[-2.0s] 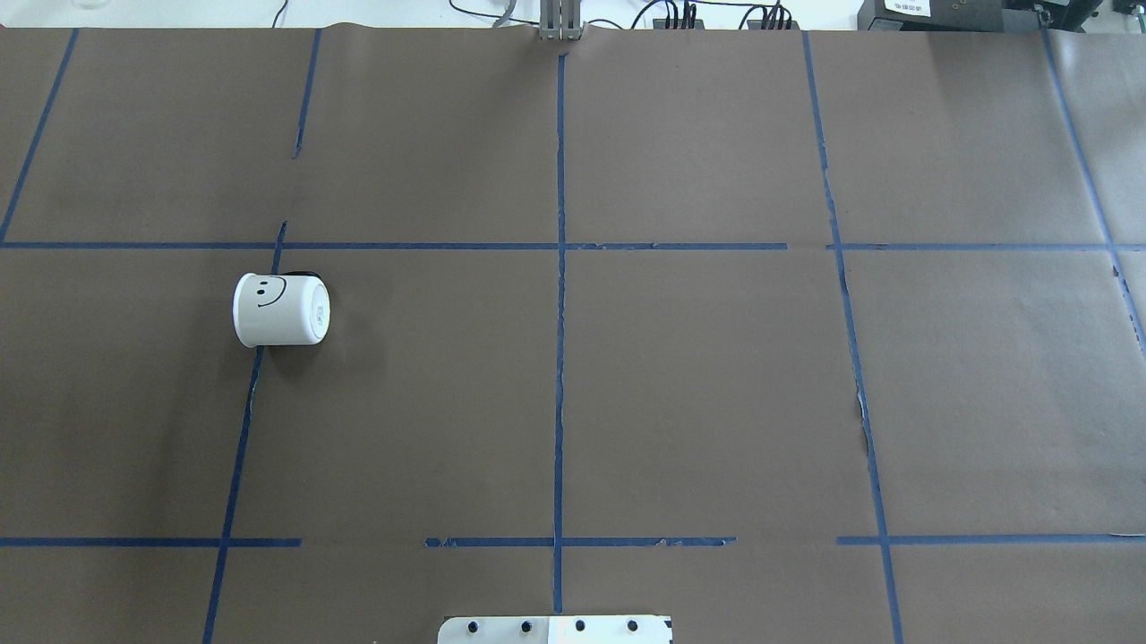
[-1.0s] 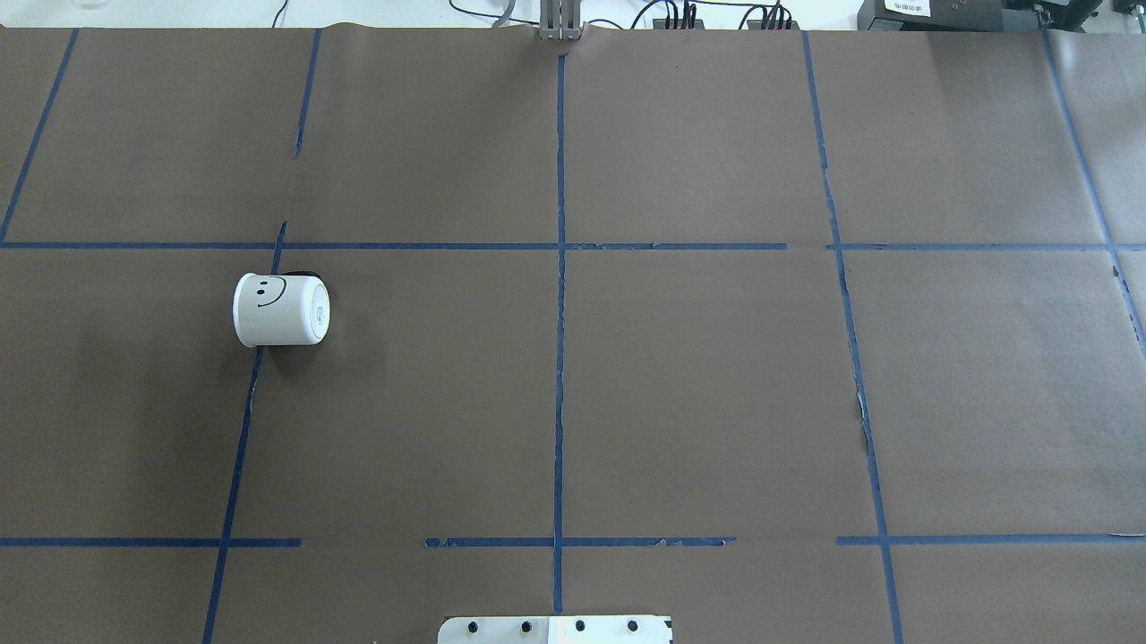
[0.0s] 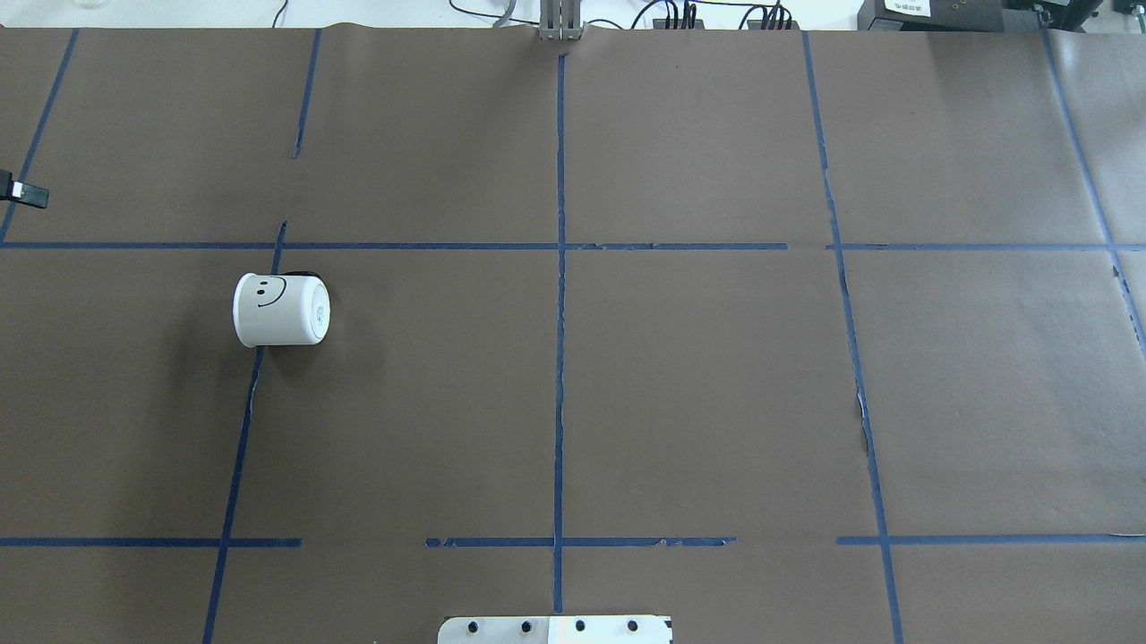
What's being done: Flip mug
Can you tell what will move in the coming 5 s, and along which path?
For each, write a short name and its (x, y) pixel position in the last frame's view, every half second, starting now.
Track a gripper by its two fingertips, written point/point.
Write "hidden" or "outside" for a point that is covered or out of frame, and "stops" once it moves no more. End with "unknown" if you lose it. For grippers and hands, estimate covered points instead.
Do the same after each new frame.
white smiley mug: (281, 310) (281, 310) (281, 310) (281, 310) (281, 310) (281, 310) (281, 310) (285, 310) (299, 311) (331, 301) (386, 265)
robot's left gripper: (5, 204)/(48, 201) (37, 226)/(70, 210) (96, 247)/(118, 221) (164, 275)/(179, 252) (227, 329)/(249, 315) (228, 318)/(254, 306) (249, 305)/(276, 292) (269, 300)/(280, 294) (289, 305)/(294, 301) (319, 291)/(321, 289) (384, 248)/(387, 246)

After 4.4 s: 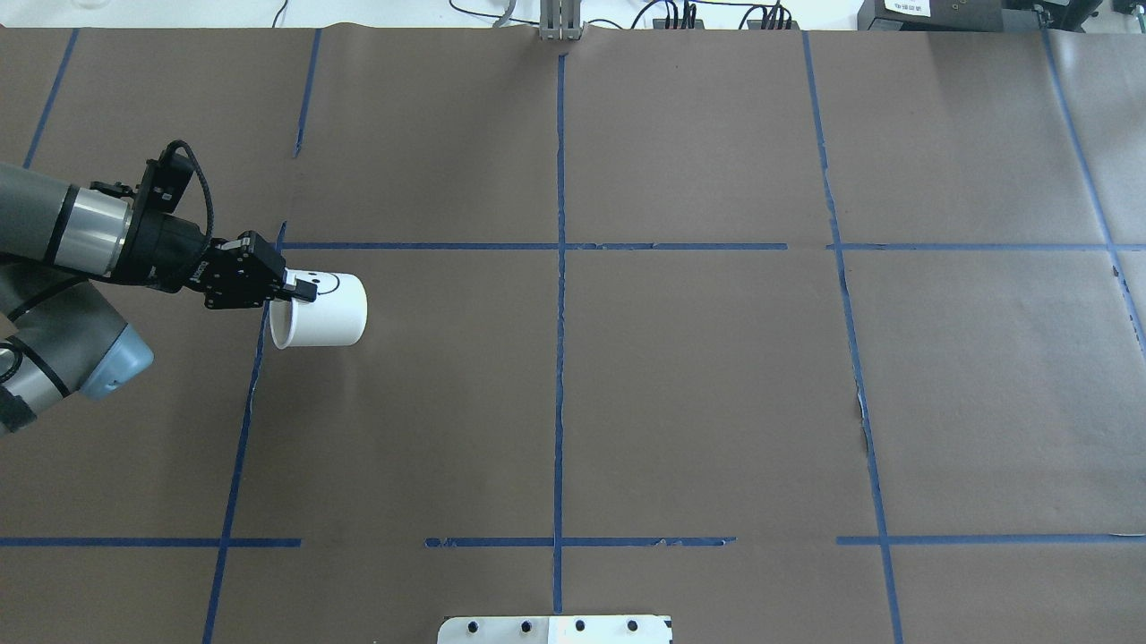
white smiley mug: (319, 310) (374, 273) (429, 237) (494, 215) (532, 231) hidden hidden hidden hidden hidden (562, 336)
robot's left gripper: (312, 298)/(314, 296) (369, 257)/(372, 254) (435, 217)/(438, 215) (510, 195)/(515, 193) (565, 221)/(571, 221) (589, 258)/(595, 258) (592, 303)/(597, 304) (590, 323)/(595, 324) (585, 328)/(590, 329) (582, 336)/(591, 337) (559, 333)/(617, 342)

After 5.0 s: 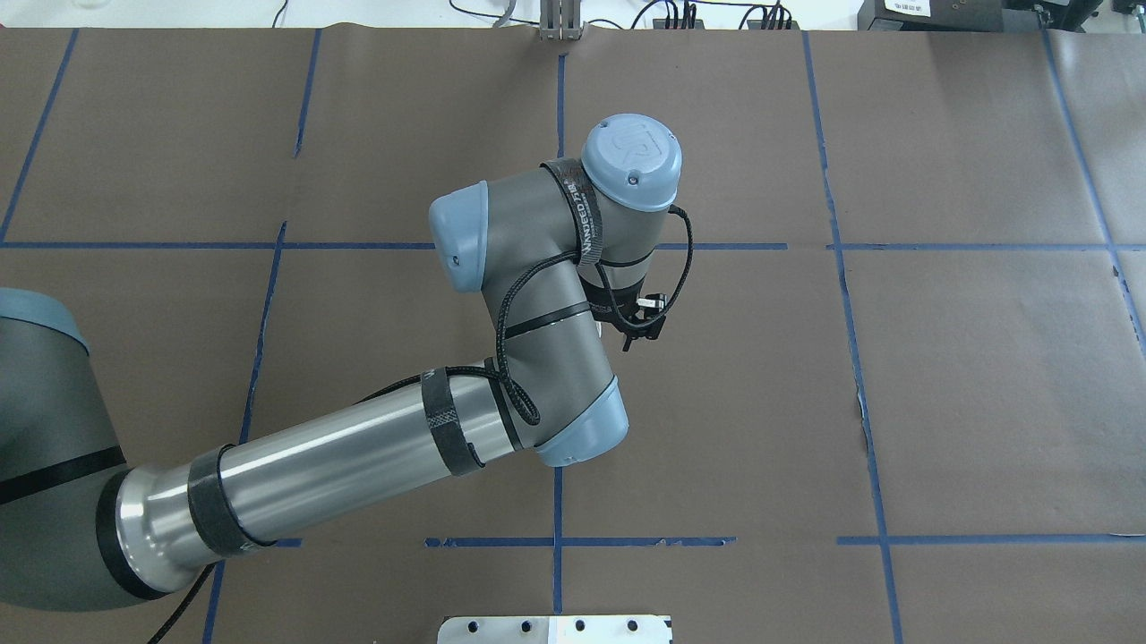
robot's left gripper: (560, 334)/(616, 342) (544, 297)/(619, 312) (420, 214)/(497, 236) (233, 112)/(306, 151) (31, 49)/(103, 96) outside outside outside outside stops

